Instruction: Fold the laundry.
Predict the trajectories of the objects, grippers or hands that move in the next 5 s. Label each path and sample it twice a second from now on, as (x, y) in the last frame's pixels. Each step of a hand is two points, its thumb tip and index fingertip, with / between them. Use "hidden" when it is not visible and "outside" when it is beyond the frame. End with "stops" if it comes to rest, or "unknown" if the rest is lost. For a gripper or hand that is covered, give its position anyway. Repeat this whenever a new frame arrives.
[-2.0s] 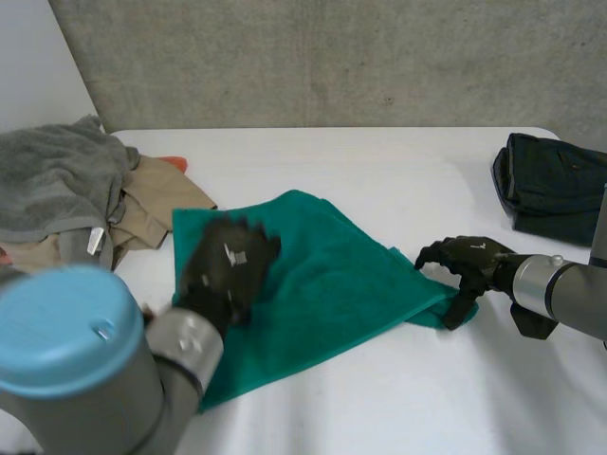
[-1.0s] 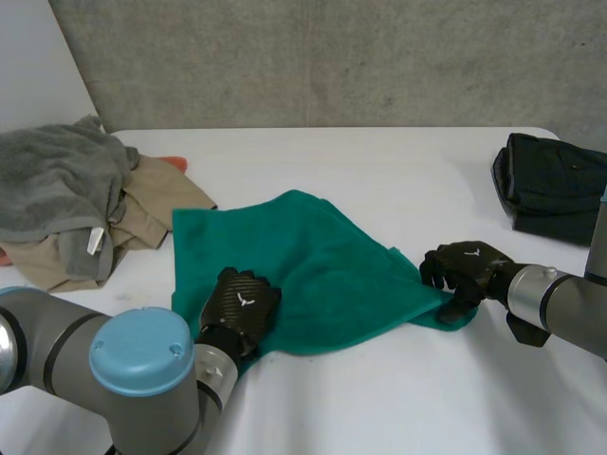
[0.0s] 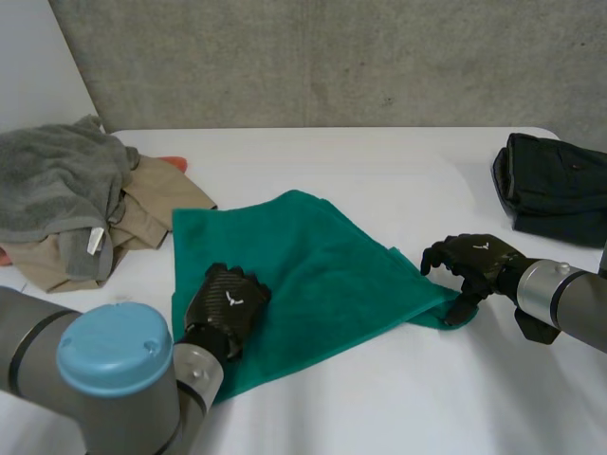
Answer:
green towel: (292, 290) (292, 291) (292, 283) (308, 259) (323, 234) (338, 209) (348, 212) (356, 223) (364, 233) (365, 234) (362, 225)
left robot hand: (235, 356)/(266, 300) (243, 397)/(277, 336) (242, 353)/(267, 301) (228, 303)/(252, 245) (228, 220)/(247, 169) (228, 136)/(242, 93) (224, 137)/(237, 94) (219, 158)/(232, 114) (213, 180)/(227, 133) (213, 188)/(227, 140) (209, 185)/(223, 138)
right robot hand: (451, 320)/(424, 273) (450, 324)/(421, 276) (449, 328)/(420, 278) (453, 330)/(420, 271) (467, 233)/(440, 186) (481, 135)/(459, 100) (483, 174)/(459, 136) (482, 248)/(453, 203) (481, 321)/(448, 269) (473, 317)/(450, 280) (482, 282)/(465, 260)

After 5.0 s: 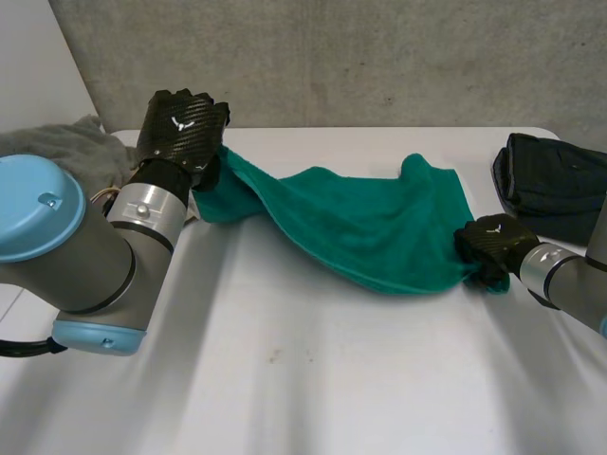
green towel: (362, 225) (360, 277) (364, 210) (350, 163) (361, 233) (372, 276) (365, 266) stops
left robot hand: (209, 185)/(223, 138) (167, 328)/(197, 279) (206, 167)/(218, 127) (204, 176)/(217, 139) (198, 257)/(222, 223) (226, 250)/(238, 223) (234, 232)/(251, 192) (223, 244)/(242, 182) (239, 242)/(260, 176) (217, 196)/(234, 134) (210, 224)/(226, 160)
right robot hand: (482, 282)/(465, 260) (560, 328)/(525, 301) (537, 178)/(518, 153) (504, 184)/(490, 161) (524, 262)/(501, 238) (527, 262)/(501, 237) (517, 261)/(491, 221) (535, 291)/(510, 242) (483, 256)/(460, 197) (474, 215)/(461, 150) (493, 259)/(472, 191)

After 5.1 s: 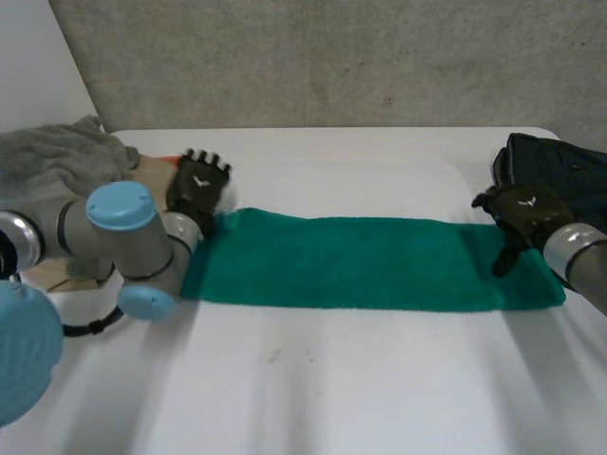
green towel: (365, 262) (363, 261) (427, 272) (356, 258) (341, 279) (329, 280) (317, 282) (311, 283) stops
left robot hand: (210, 233)/(227, 170) (197, 212)/(211, 145) (178, 210)/(196, 134) (171, 213)/(185, 124) (234, 218)/(257, 123) (236, 225)/(257, 130) (237, 232)/(256, 137) (249, 244)/(271, 151) (266, 259)/(295, 169) (289, 269)/(332, 179) (307, 269)/(366, 176)
right robot hand: (498, 272)/(474, 204) (542, 327)/(512, 264) outside (318, 258)/(289, 231) (338, 284)/(281, 212) (339, 273)/(296, 198) (340, 262)/(312, 183) (344, 269)/(319, 190) (349, 289)/(321, 211) (345, 321)/(317, 243) (333, 341)/(306, 265)

